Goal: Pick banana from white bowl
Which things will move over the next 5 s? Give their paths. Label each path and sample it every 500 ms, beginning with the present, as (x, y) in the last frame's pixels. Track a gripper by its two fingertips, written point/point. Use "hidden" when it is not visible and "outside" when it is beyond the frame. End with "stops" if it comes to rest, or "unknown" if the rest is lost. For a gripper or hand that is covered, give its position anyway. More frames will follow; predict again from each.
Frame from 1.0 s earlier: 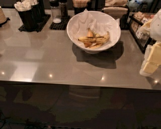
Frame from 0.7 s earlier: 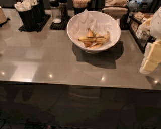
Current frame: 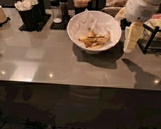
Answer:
robot gripper: (127, 51)/(116, 19) (114, 40)/(103, 10) (111, 37)/(100, 8) (108, 37)/(98, 10) (106, 34)/(98, 11) (101, 33)/(97, 19) (99, 35)/(96, 25) (98, 40)/(94, 30) (97, 43)/(95, 34) (97, 45)/(94, 37) (96, 44)/(94, 37)

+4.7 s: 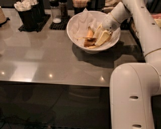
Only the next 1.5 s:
brown-spotted banana: (94, 40) (94, 39) (94, 33) (95, 27)
pale yellow banana: (97, 41) (97, 39) stops
robot gripper: (96, 45)/(94, 37) (95, 43)/(94, 36) (96, 38)/(94, 31) (96, 33)/(95, 26)

